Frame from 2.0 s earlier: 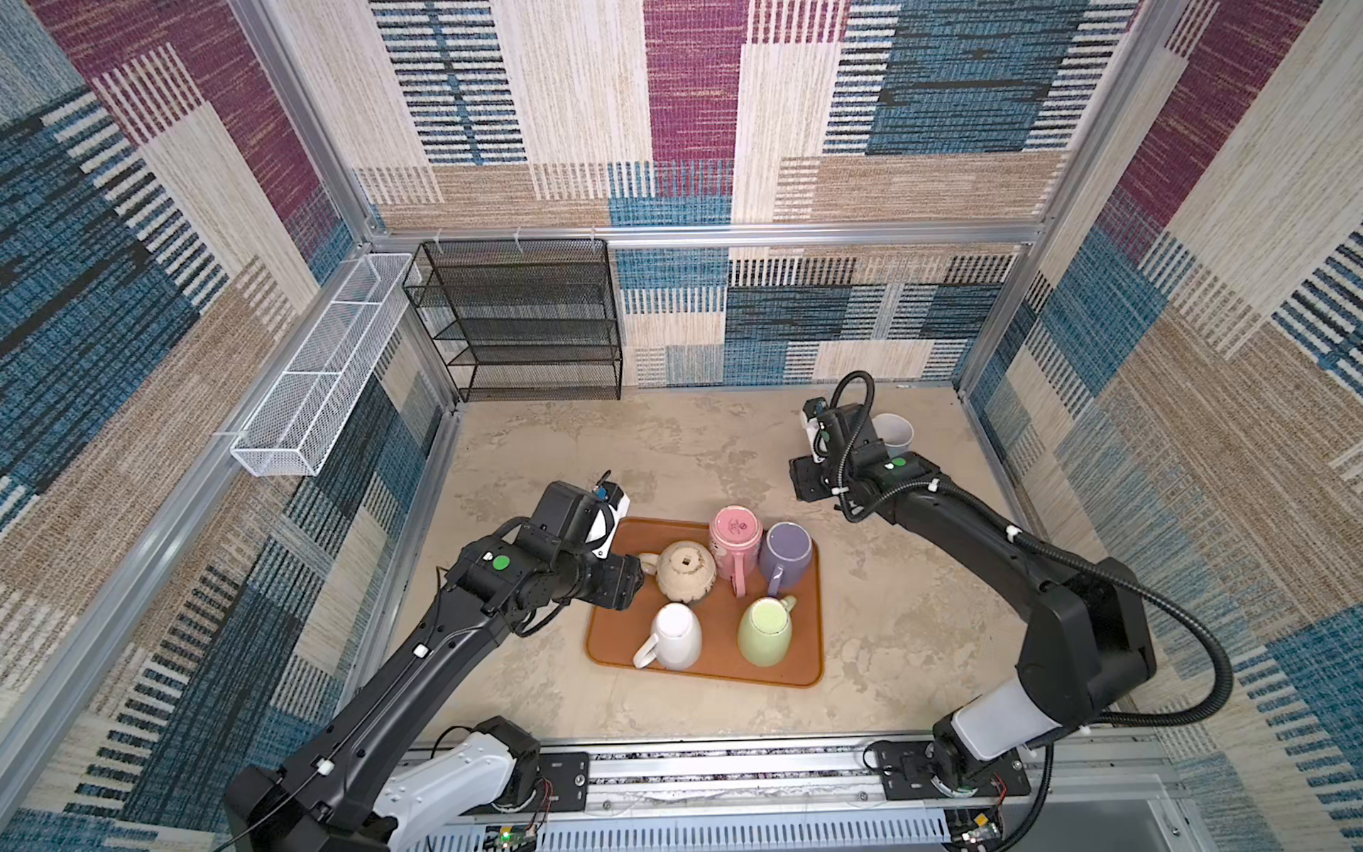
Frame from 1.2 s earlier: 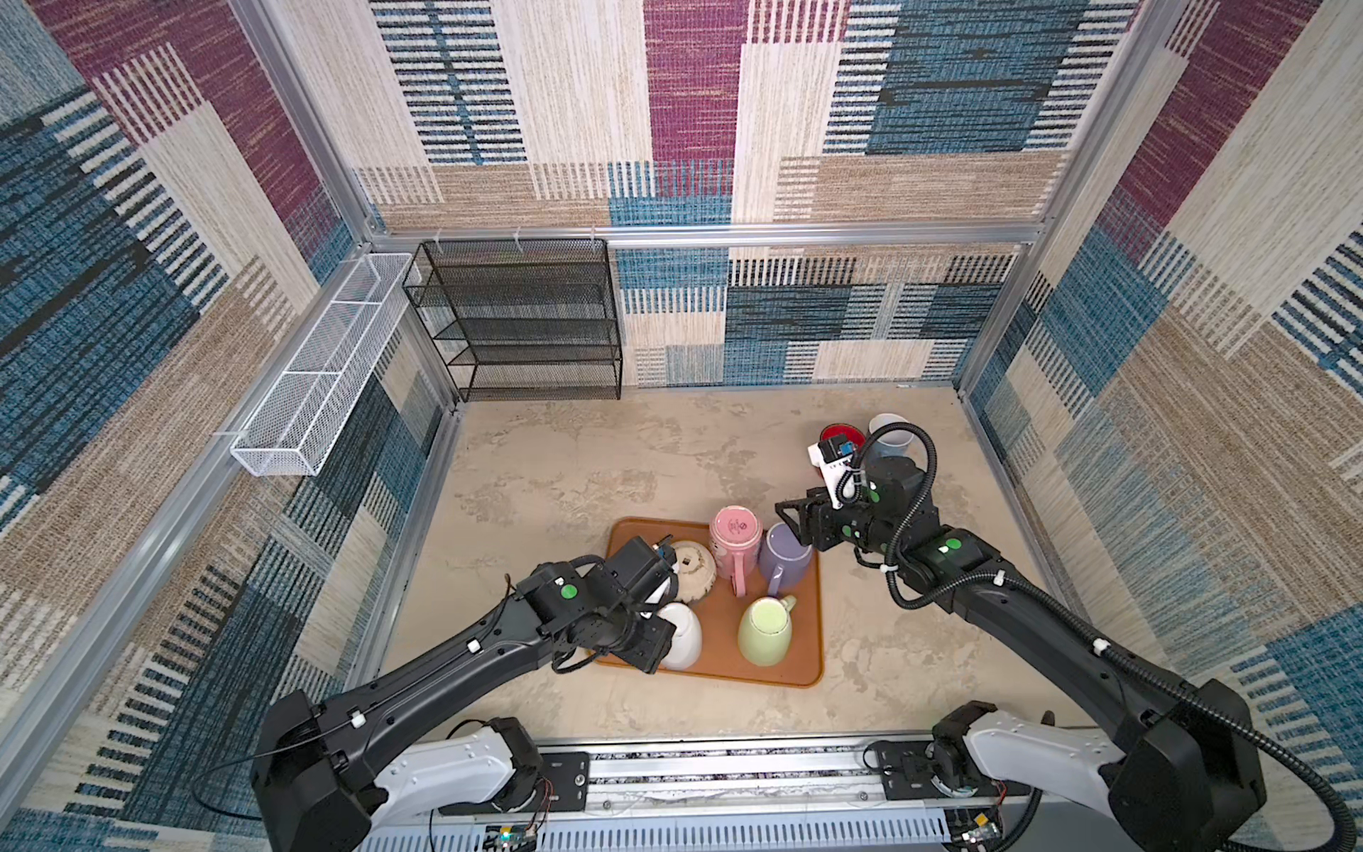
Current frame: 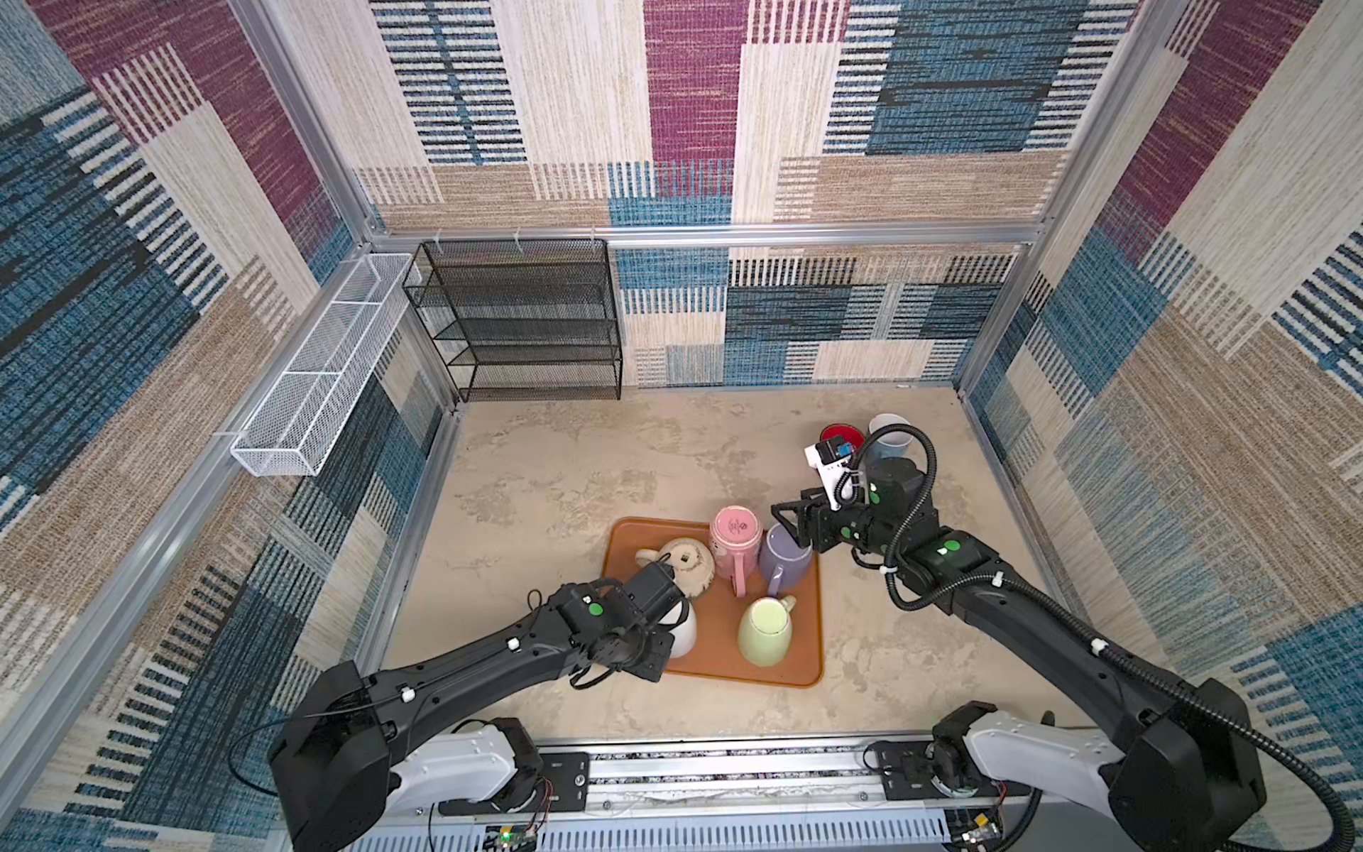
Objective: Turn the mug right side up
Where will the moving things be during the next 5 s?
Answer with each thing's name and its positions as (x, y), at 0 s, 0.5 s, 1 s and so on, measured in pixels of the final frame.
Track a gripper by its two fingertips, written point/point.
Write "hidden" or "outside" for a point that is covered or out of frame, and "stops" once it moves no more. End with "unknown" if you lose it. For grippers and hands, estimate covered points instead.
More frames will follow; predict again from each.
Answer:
white mug: (671, 630) (669, 628) (667, 626) (665, 623) (670, 605) (677, 583) (697, 542) (704, 499) (720, 476) (732, 460) (735, 454)
robot's left gripper: (646, 652)/(657, 656) (638, 646)/(658, 654) (638, 644)/(652, 650) (639, 644)/(647, 647) (640, 636)/(648, 639) (650, 612)/(658, 615) (678, 570)/(685, 573) (695, 530)/(701, 532) (716, 511)/(720, 512) (729, 494)/(732, 496) (735, 490)/(738, 492)
robot's right gripper: (772, 509)/(800, 496) (772, 509)/(801, 496) (772, 510)/(801, 497) (772, 510)/(801, 497) (772, 511)/(799, 498) (771, 525)/(796, 511) (764, 535)/(786, 518) (756, 552)/(763, 531) (751, 529)/(751, 512) (747, 506)/(745, 497) (745, 500)/(743, 494)

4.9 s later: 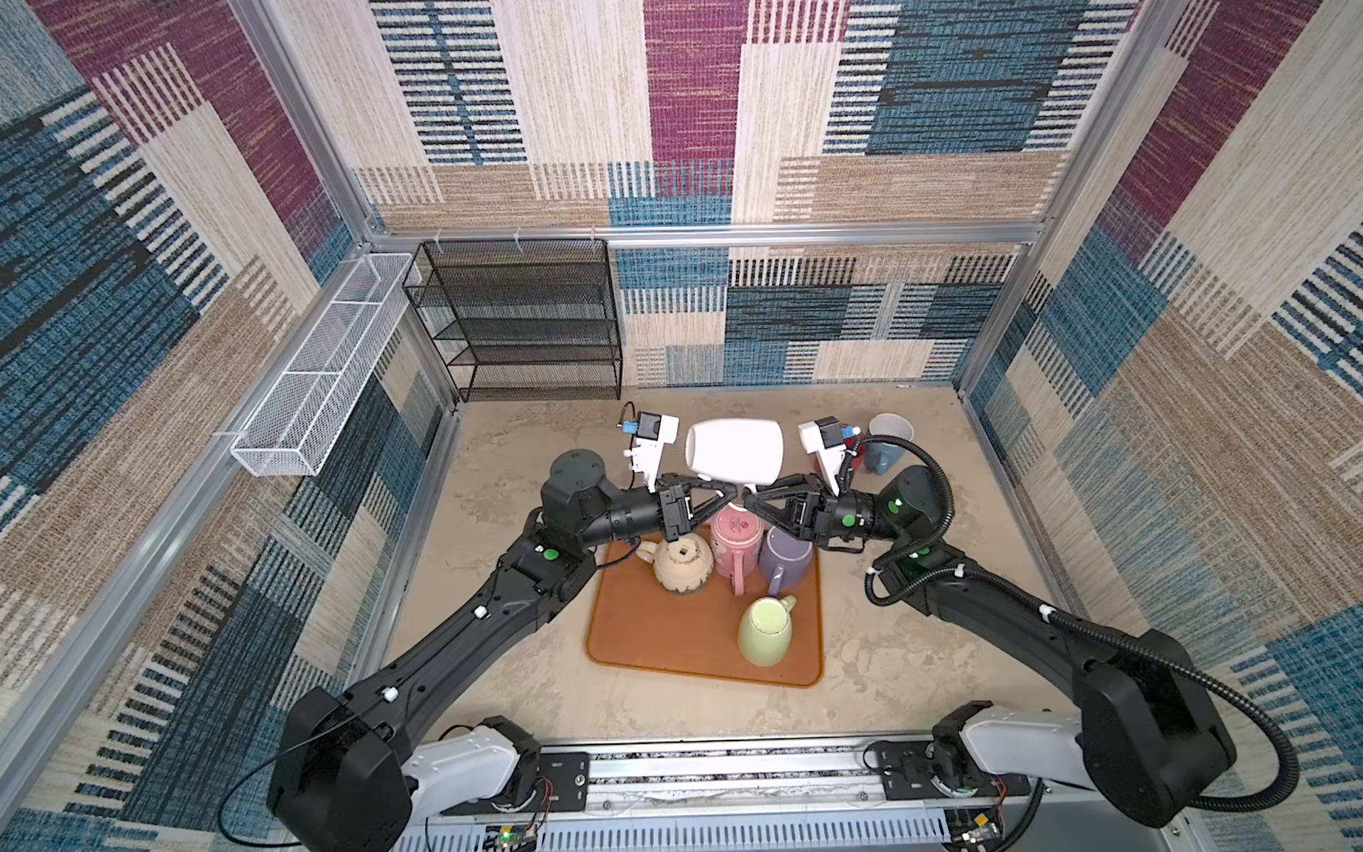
white mug: (735, 454) (737, 454) (739, 454) (745, 449) (764, 437) (773, 430) (782, 454) (794, 449) stops
robot's left gripper: (733, 490)/(736, 492) (739, 491)/(741, 494) (744, 493)/(746, 495) (732, 503)/(743, 512) (692, 495)/(721, 509) (638, 496)/(684, 514) (615, 534)/(666, 558) (607, 550)/(656, 573) stops
robot's right gripper: (745, 501)/(743, 494) (747, 496)/(745, 491) (749, 493)/(748, 491) (757, 490)/(757, 487) (775, 475)/(776, 472) (781, 465)/(785, 464) (787, 486)/(793, 486) (801, 482)/(808, 481) stops

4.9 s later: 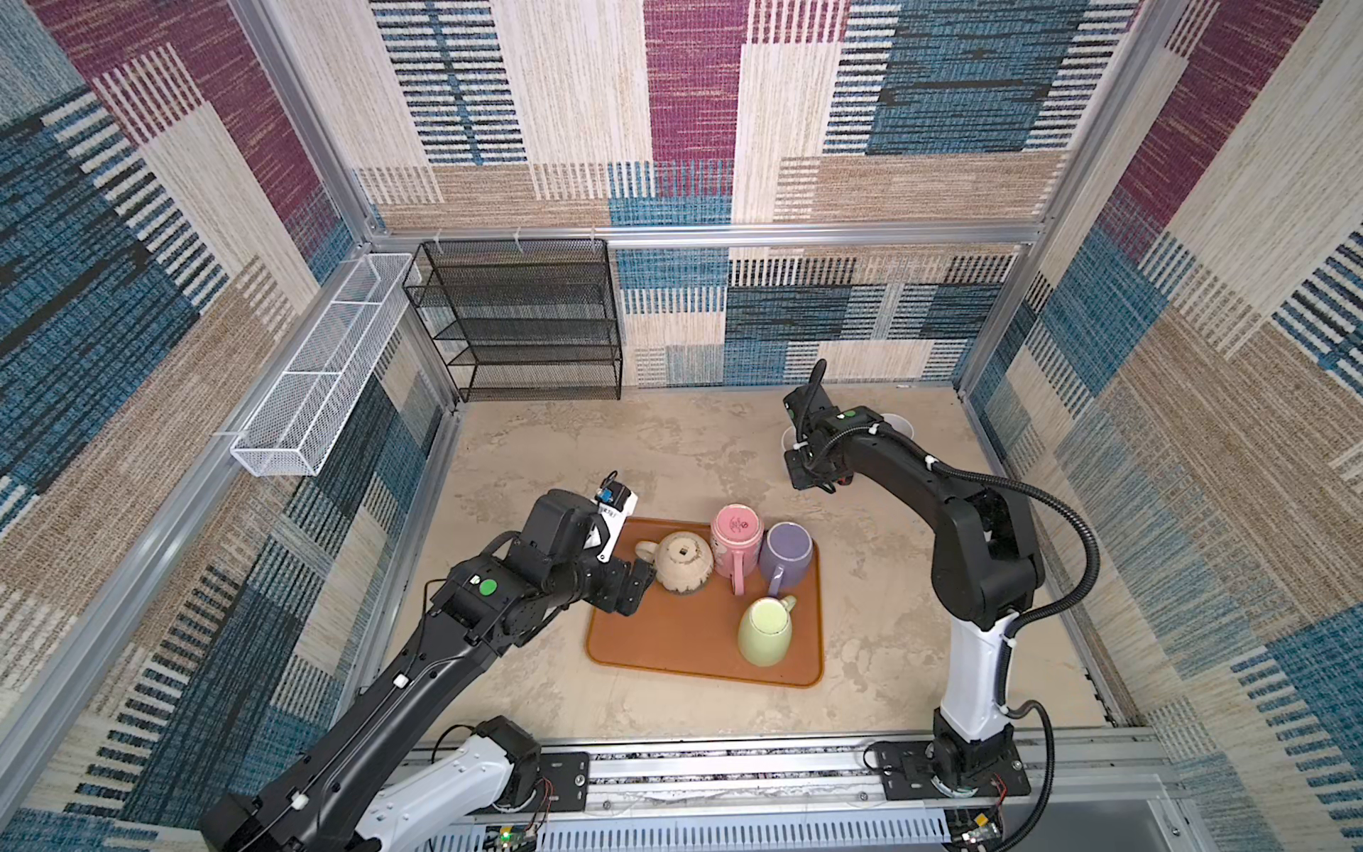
robot's left gripper: (607, 552)/(654, 575) (606, 552)/(654, 575) (605, 552)/(653, 574) (603, 551)/(651, 573) (599, 548)/(651, 573) (590, 549)/(644, 573) (597, 575)/(645, 593) (618, 566)/(647, 573) (639, 532)/(647, 533) (645, 529)/(649, 529) (645, 543)/(647, 544)
robot's right gripper: (808, 475)/(815, 474) (808, 474)/(814, 472) (802, 475)/(819, 471) (801, 465)/(825, 459) (800, 458)/(828, 451) (800, 498)/(829, 490) (782, 544)/(808, 534) (771, 559)/(794, 549) (751, 562)/(765, 553) (718, 581)/(728, 574) (698, 583)/(707, 577)

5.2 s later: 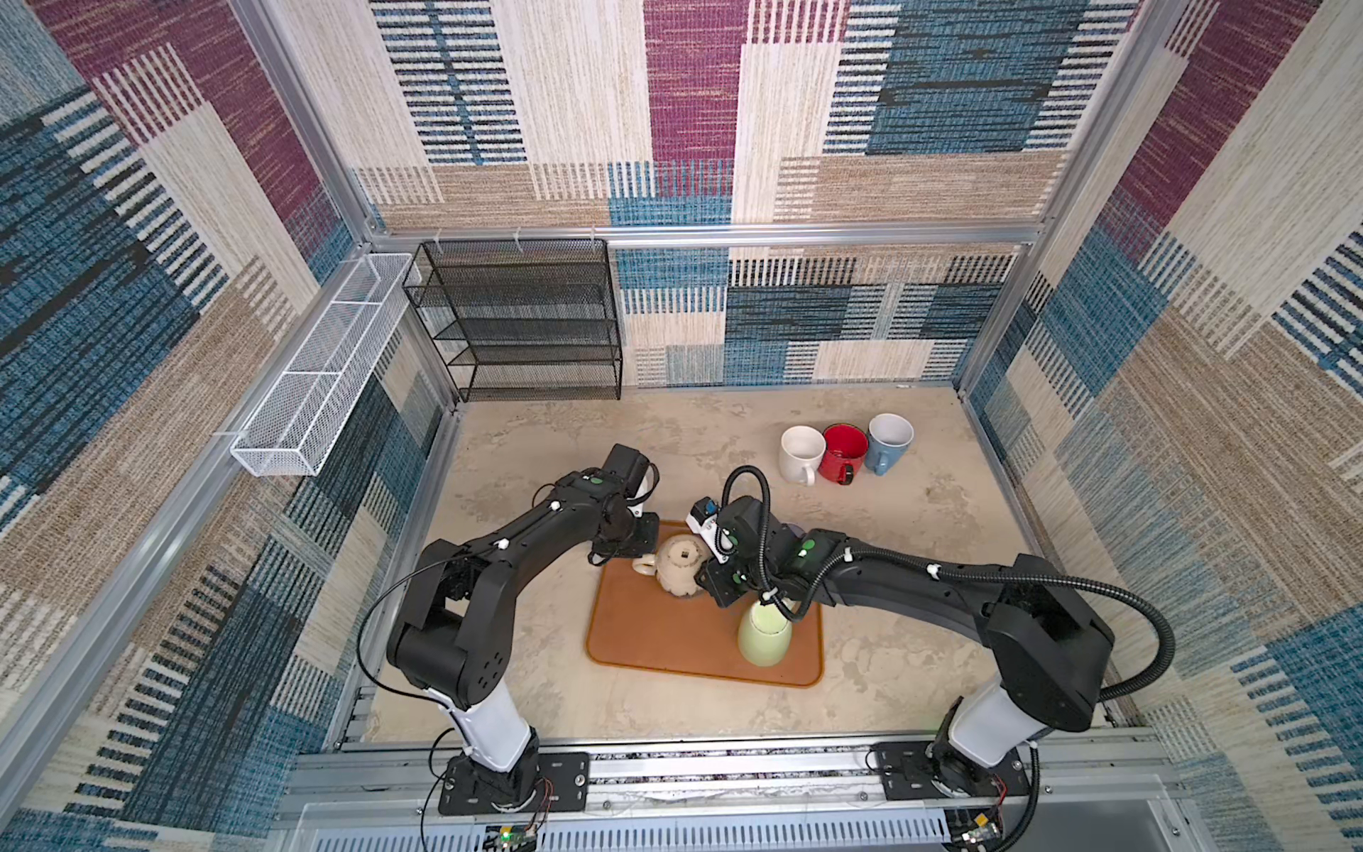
round beige mug: (679, 564) (660, 567) (656, 562) (653, 557) (650, 554) hidden hidden (643, 554) (643, 554) (645, 554) (647, 519)
robot's left gripper: (644, 550)/(645, 550) (630, 578)/(632, 578) (637, 591)/(639, 591) (629, 584)/(645, 583) (641, 585)/(668, 586) (634, 584)/(657, 586) (624, 589)/(641, 590) (627, 589)/(636, 589) (628, 588)/(638, 588) (634, 584)/(644, 583) (637, 551)/(646, 548)
robot's right gripper: (696, 581)/(705, 575) (685, 570)/(695, 564) (673, 562)/(682, 556) (676, 553)/(687, 545) (698, 542)/(717, 530) (716, 549)/(735, 537) (719, 546)/(737, 534) (719, 544)/(738, 532) (721, 547)/(740, 535) (720, 553)/(738, 542) (711, 556)/(727, 546)

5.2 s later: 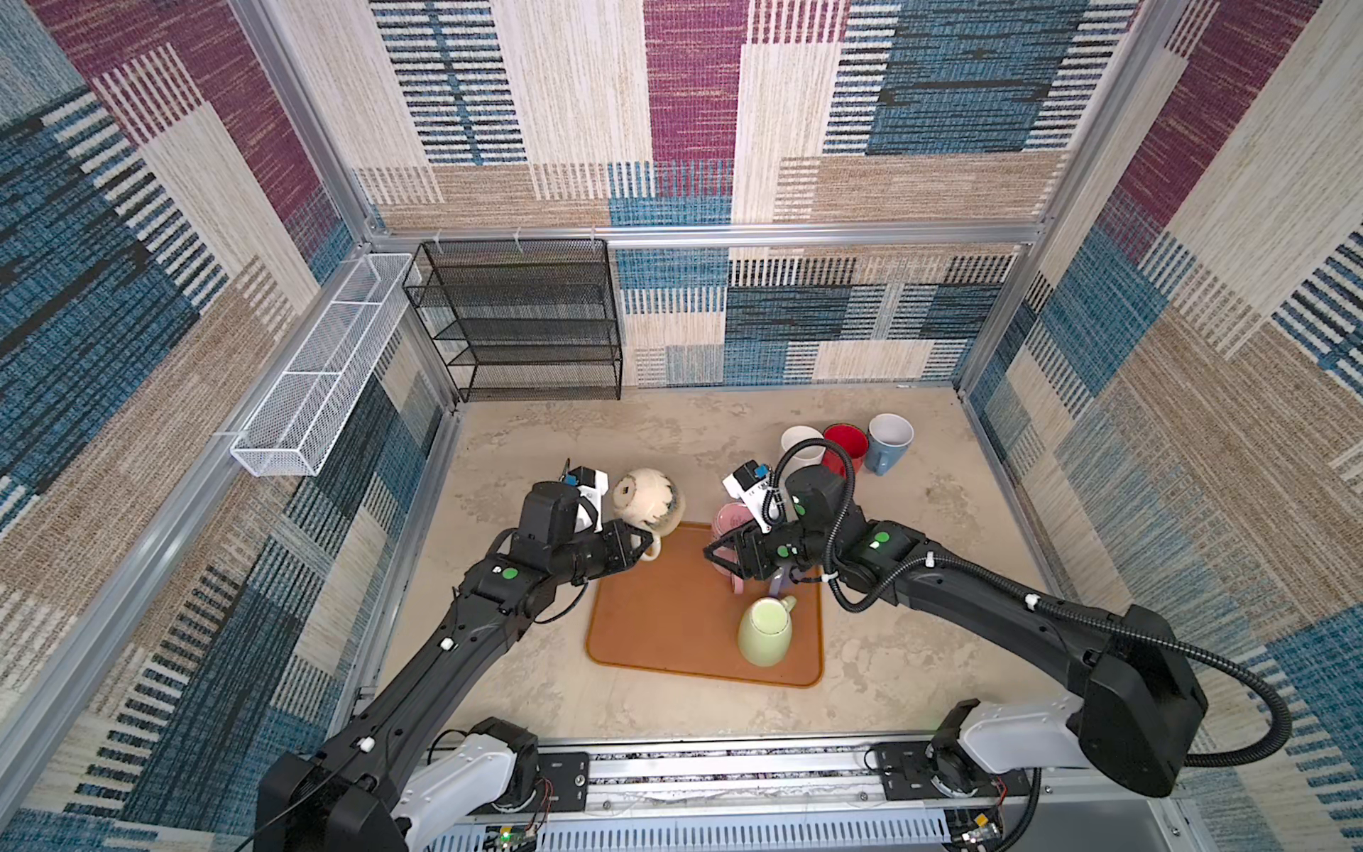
round beige mug: (647, 503) (657, 472) (667, 444) (675, 433) (678, 426) (681, 423) stops
robot's left gripper: (643, 539)/(651, 536) (652, 508)/(659, 506) (665, 483)/(671, 481) (673, 473)/(678, 470) (677, 464)/(681, 462) (680, 462)/(685, 459) (685, 462)/(690, 459) stops
robot's right gripper: (704, 553)/(721, 542) (699, 529)/(710, 522) (700, 511)/(704, 507) (698, 494)/(697, 493) (694, 484)/(692, 484) (690, 469)/(688, 471) stops

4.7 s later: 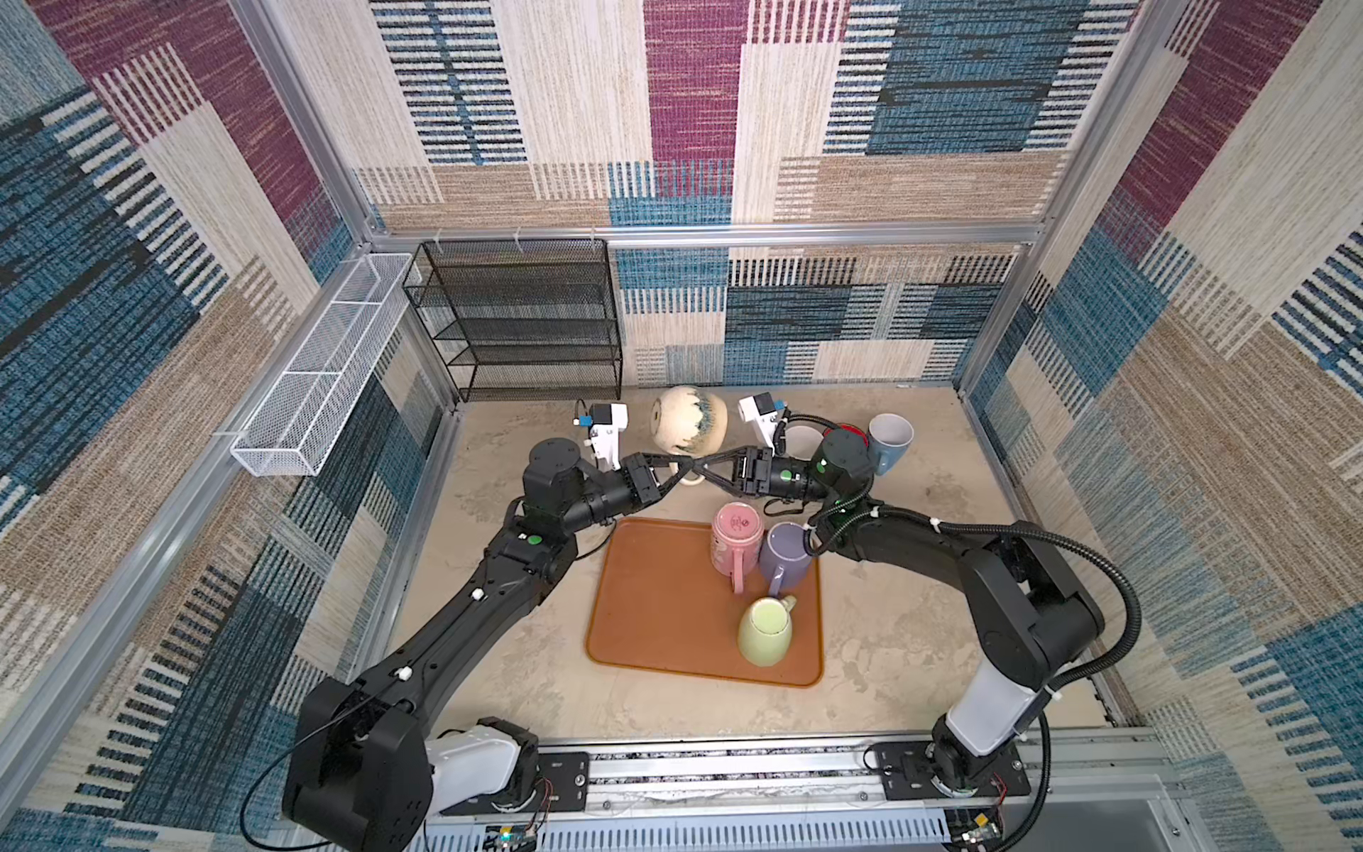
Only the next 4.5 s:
round beige mug: (690, 424) (690, 424) (693, 426) (701, 428) (711, 427) (722, 426) (731, 430) (739, 435) (746, 445) (749, 452)
robot's left gripper: (688, 465)/(692, 462) (692, 464)/(697, 461) (689, 470)/(697, 467) (682, 473)/(695, 470) (656, 486)/(679, 484) (630, 514)/(659, 516) (622, 535)/(653, 539) stops
robot's right gripper: (694, 464)/(693, 466) (691, 463)/(690, 465) (695, 466)/(694, 468) (706, 464)/(706, 466) (722, 458)/(724, 460) (729, 450)/(733, 452) (736, 458)/(741, 459) (746, 462)/(753, 462) (751, 474)/(759, 473) (756, 480)/(764, 478)

